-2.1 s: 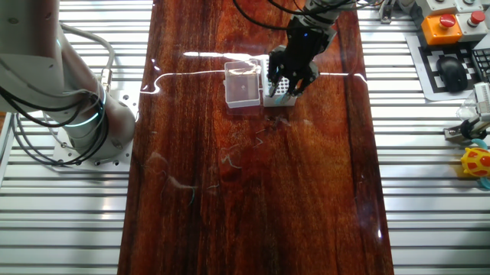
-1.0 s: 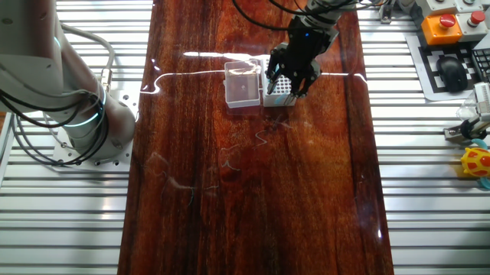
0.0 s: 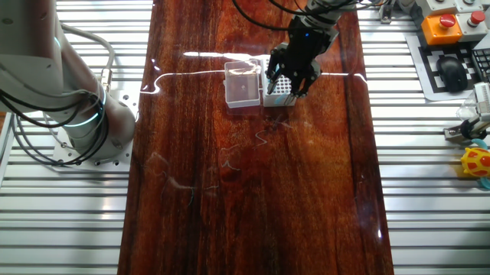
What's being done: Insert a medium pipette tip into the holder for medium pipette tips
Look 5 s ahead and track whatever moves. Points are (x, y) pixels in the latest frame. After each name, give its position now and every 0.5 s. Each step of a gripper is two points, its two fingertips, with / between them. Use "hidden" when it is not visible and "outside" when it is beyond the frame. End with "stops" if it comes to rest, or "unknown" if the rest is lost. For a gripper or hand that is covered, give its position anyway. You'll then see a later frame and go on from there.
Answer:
gripper: (273, 95)/(285, 103) (272, 100)/(284, 109) (279, 100)/(285, 106) (282, 99)/(287, 105) (283, 100)/(284, 101) (270, 105)/(270, 105) (270, 106)/(270, 106) (268, 103)/(268, 104) (272, 99)/(279, 109) stops

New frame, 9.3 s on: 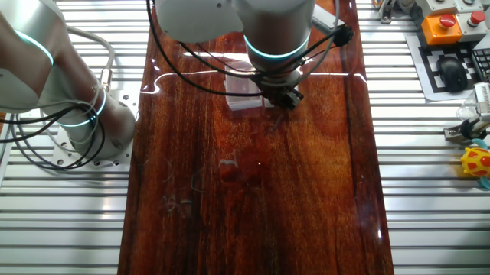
gripper: (276, 103)/(277, 104) (278, 101)/(280, 102) (278, 100)/(280, 102) (279, 98)/(281, 99) (281, 94)/(283, 95) (282, 93)/(284, 94) (283, 93)/(285, 94) (284, 93)/(286, 94) (284, 90)/(285, 91) stops

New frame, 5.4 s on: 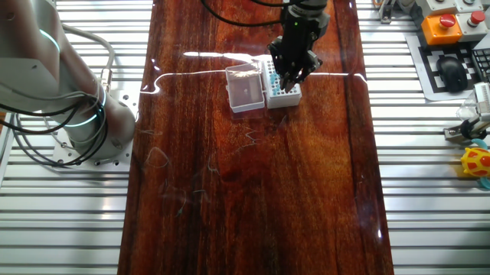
gripper: (285, 89)/(287, 90) (285, 89)/(287, 90) (286, 89)/(287, 90) (285, 90)/(287, 91) (286, 91)/(288, 92) (289, 90)/(291, 91) (293, 89)/(295, 90) (291, 89)/(295, 90) (289, 89)/(303, 96) (289, 92)/(299, 100) (293, 97)/(293, 97)

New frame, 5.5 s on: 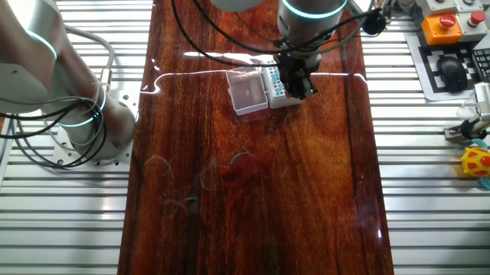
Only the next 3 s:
gripper: (291, 96)/(291, 96) (288, 96)/(288, 96) (293, 93)/(293, 93) (294, 92)/(294, 92) (293, 99)/(293, 99) (294, 100)/(294, 100) (293, 112)/(293, 112)

